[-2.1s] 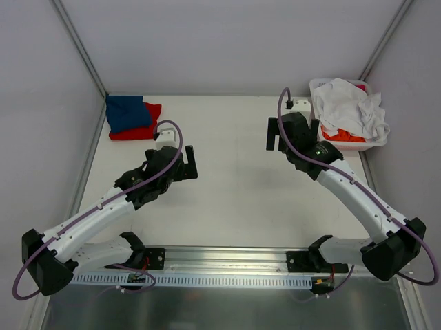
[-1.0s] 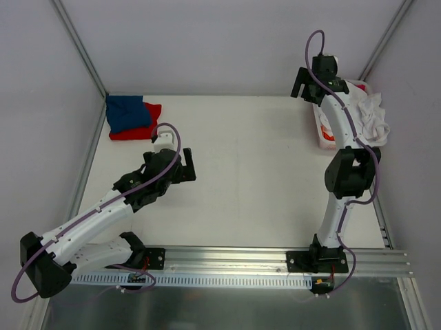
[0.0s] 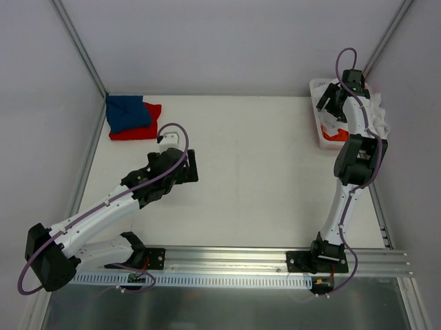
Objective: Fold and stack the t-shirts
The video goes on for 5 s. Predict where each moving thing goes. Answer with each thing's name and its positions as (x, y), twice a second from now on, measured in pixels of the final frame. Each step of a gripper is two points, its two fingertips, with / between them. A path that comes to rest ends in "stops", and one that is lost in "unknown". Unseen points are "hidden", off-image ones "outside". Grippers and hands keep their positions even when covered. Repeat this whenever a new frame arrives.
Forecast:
white t-shirt: (350, 111) (350, 111) (349, 109) (329, 101) (275, 127) (301, 180) (271, 179) (251, 164) (242, 159) (234, 155) (233, 155)
robot's left gripper: (168, 170)/(194, 168) (170, 171)/(195, 169) (170, 171)/(196, 169) (170, 170)/(196, 168) (170, 174)/(195, 171) (169, 174)/(194, 171) (170, 175)/(195, 172) (171, 176)/(196, 174) (175, 178)/(200, 175) (194, 190)/(217, 190) (200, 184)/(223, 184)
robot's right gripper: (320, 110)/(337, 119) (323, 113)/(326, 114) (321, 117)/(321, 117) (311, 78)/(311, 78) (346, 67)/(346, 67) (289, 119)/(289, 119) (241, 153)/(241, 153) (231, 119)/(231, 119) (239, 110)/(248, 111) (252, 145)/(259, 146) (252, 166)/(258, 166)

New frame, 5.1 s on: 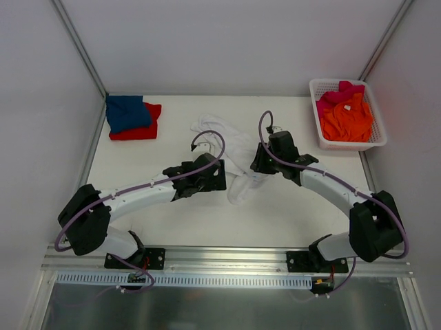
white t-shirt: (233, 155) (233, 155) (233, 155) (234, 155) (239, 154) (253, 152) (261, 154) (268, 156) stops
robot's left gripper: (200, 183)/(223, 182) (198, 183)/(222, 182) (198, 183)/(222, 182) (198, 183)/(222, 182) (197, 183)/(221, 182) (196, 183)/(220, 182) (196, 183)/(220, 182) (198, 183)/(222, 183) (215, 175)/(237, 175) (239, 172)/(252, 173) (245, 177)/(257, 179)
robot's right gripper: (251, 167)/(257, 167) (248, 169)/(254, 170) (249, 171)/(252, 171) (248, 171)/(248, 171) (271, 142)/(271, 142) (307, 133)/(307, 133) (326, 129)/(326, 129) (321, 136)/(327, 139) (287, 156)/(294, 158) (293, 158)/(300, 160) (294, 159)/(301, 161)

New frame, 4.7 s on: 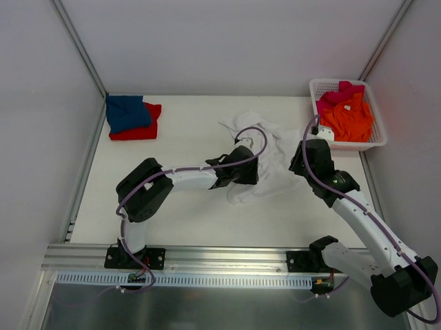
robot's left gripper: (245, 176)/(257, 178) (245, 177)/(252, 178) (233, 174)/(251, 176) (229, 169)/(247, 170) (233, 173)/(250, 174) (237, 178)/(247, 179) (238, 177)/(243, 177) (239, 176)/(239, 176) (214, 167)/(215, 167) (223, 170)/(231, 170) (235, 165)/(243, 165)
robot's right gripper: (293, 160)/(300, 161) (294, 160)/(300, 162) (292, 163)/(298, 164) (289, 163)/(295, 165) (287, 165)/(293, 166) (286, 165)/(292, 167) (285, 165)/(291, 167) (282, 167)/(288, 168) (273, 178)/(279, 178) stops

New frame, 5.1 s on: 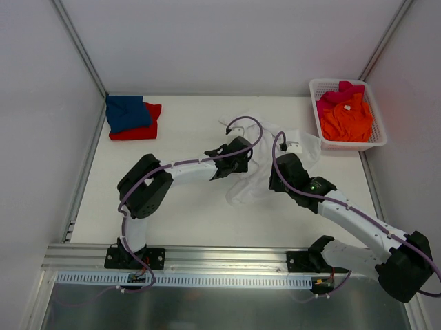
white t-shirt: (268, 156) (267, 158) (253, 168) (242, 172) stops
robot's left gripper: (237, 165)/(245, 165) (241, 170)/(248, 171) (205, 176)/(213, 175) (177, 178)/(195, 173) (175, 171)/(191, 166) (173, 188)/(186, 184) (181, 183)/(192, 180) (188, 178)/(189, 178) stops
robot's right gripper: (270, 179)/(276, 180) (271, 178)/(277, 178) (271, 178)/(277, 178) (269, 180)/(275, 180) (266, 182)/(272, 182) (267, 181)/(273, 181) (267, 181)/(273, 181) (264, 184)/(270, 184) (240, 211)/(246, 209) (213, 228)/(219, 225) (207, 232)/(214, 228)

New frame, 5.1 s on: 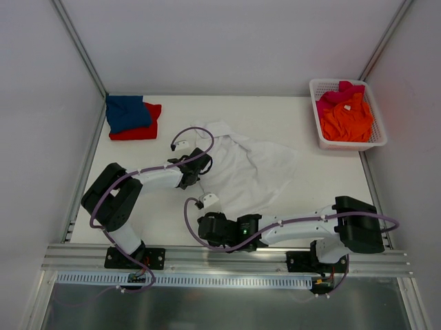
robot's right gripper: (206, 235)/(212, 230) (202, 242)/(209, 237) (205, 237)/(212, 233) (201, 239)/(208, 235) (213, 235)/(220, 230) (203, 245)/(209, 238) (204, 243)/(209, 236) (216, 226)/(223, 220) (207, 230)/(214, 223) (205, 229)/(210, 223) (203, 234)/(209, 228)

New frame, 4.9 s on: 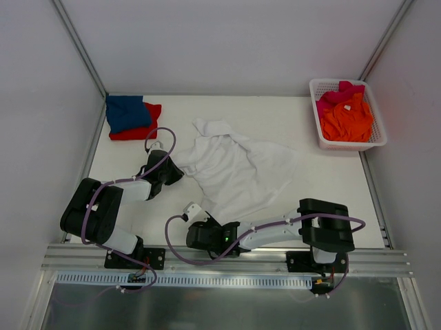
white t-shirt: (237, 173) (237, 173) (237, 173) (237, 173) (237, 173) (236, 169) (225, 171) (207, 166) (192, 172) (179, 169) (185, 170)
robot's left gripper: (181, 173)/(182, 172) (182, 173)/(182, 173) (181, 173)/(182, 173) (181, 173)/(182, 173) (181, 173)/(182, 173) (176, 173)/(176, 172) (154, 144)/(154, 144) (107, 139)/(108, 139) (43, 147)/(43, 147) outside (18, 153)/(18, 153)
robot's right gripper: (205, 232)/(210, 226) (201, 234)/(206, 229) (202, 231)/(208, 225) (206, 230)/(212, 225) (207, 229)/(207, 229) (215, 214)/(215, 214) (258, 173)/(258, 173) (323, 148)/(323, 148) (333, 115)/(333, 115) (346, 78)/(346, 78) (340, 86)/(340, 86)

